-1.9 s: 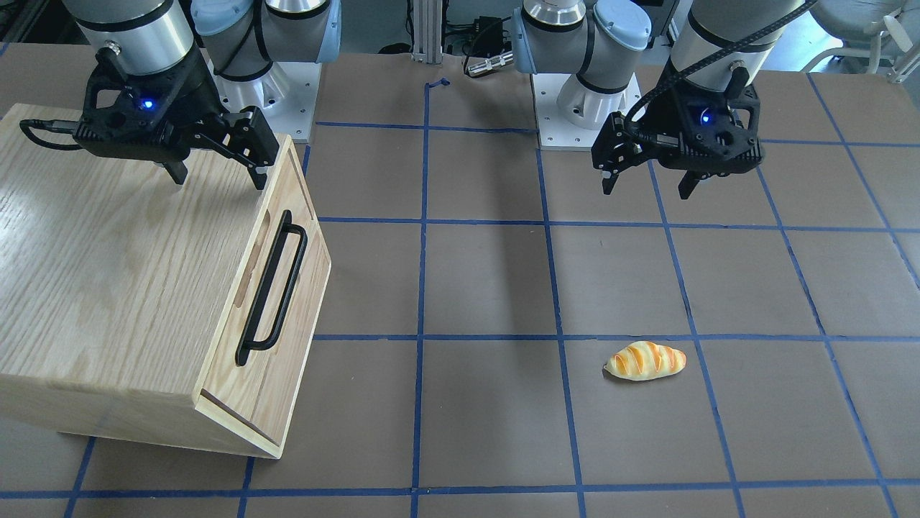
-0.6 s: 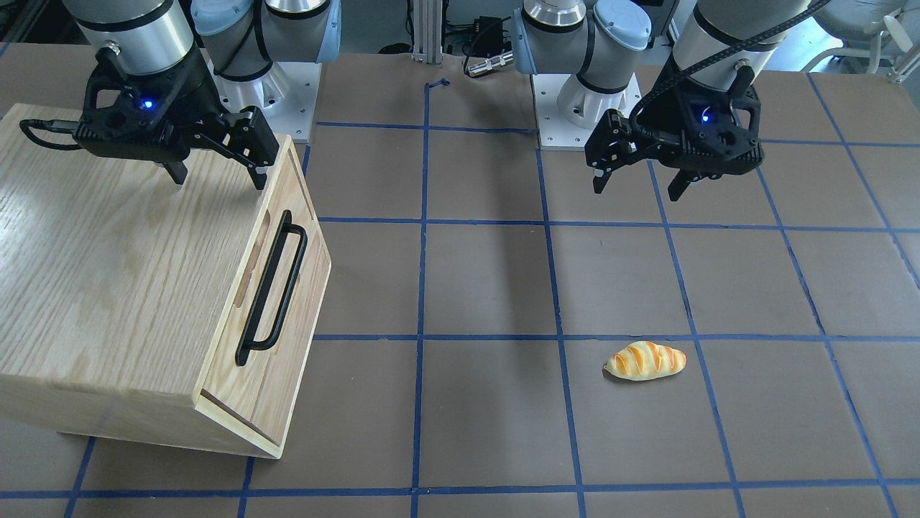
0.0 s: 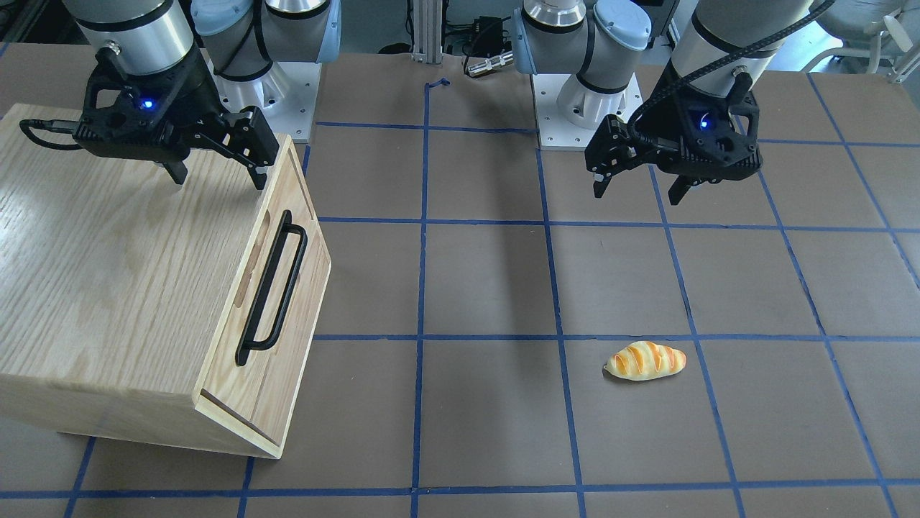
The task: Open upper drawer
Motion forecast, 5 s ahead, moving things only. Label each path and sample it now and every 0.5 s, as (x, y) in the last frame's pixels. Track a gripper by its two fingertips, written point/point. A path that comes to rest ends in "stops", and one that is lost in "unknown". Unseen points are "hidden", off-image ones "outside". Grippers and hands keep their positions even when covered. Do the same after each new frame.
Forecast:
robot's left gripper: (666, 200)/(598, 194) (654, 211)/(587, 208) (600, 234)/(533, 232) (525, 260)/(458, 257) (458, 268)/(390, 262) (414, 272)/(345, 269) (382, 279)/(313, 278) (365, 275)/(296, 273) (357, 274)/(288, 270) stops

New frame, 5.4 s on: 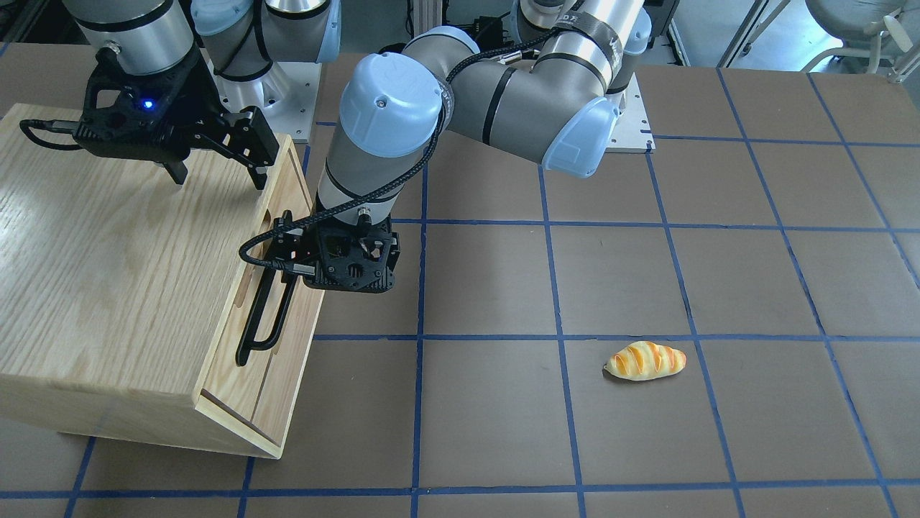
wooden drawer with black handle: (161, 298) (167, 298) (174, 298) (184, 298) (193, 298) (211, 299) (231, 299) (250, 299) (270, 299) (288, 300) (303, 301)
robot's left gripper: (355, 282)/(288, 278) (360, 284)/(292, 279) (365, 286)/(297, 280) (370, 290)/(302, 282) (384, 295)/(316, 287) (402, 302)/(334, 295) (419, 309)/(351, 303) (438, 315)/(370, 310) (462, 325)/(394, 322) (479, 331)/(411, 329) (494, 338)/(427, 336)

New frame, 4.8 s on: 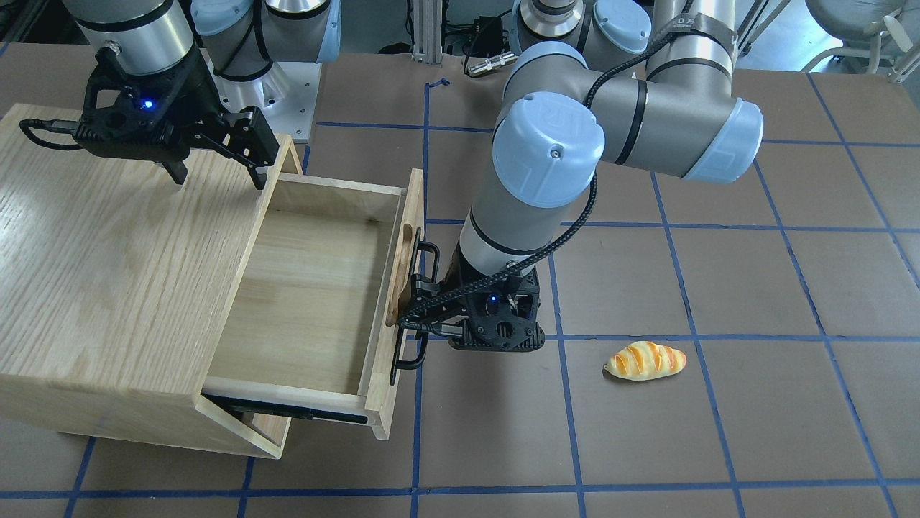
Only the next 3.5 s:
wooden drawer with black handle: (299, 301) (310, 301) (319, 301) (322, 301) stops
robot's left gripper: (488, 335)/(420, 333) (502, 341)/(435, 340) (506, 342)/(439, 342) (515, 342)/(448, 343) (521, 334)/(453, 335) (553, 307)/(482, 307) (658, 291)/(582, 286) (671, 247)/(600, 244)

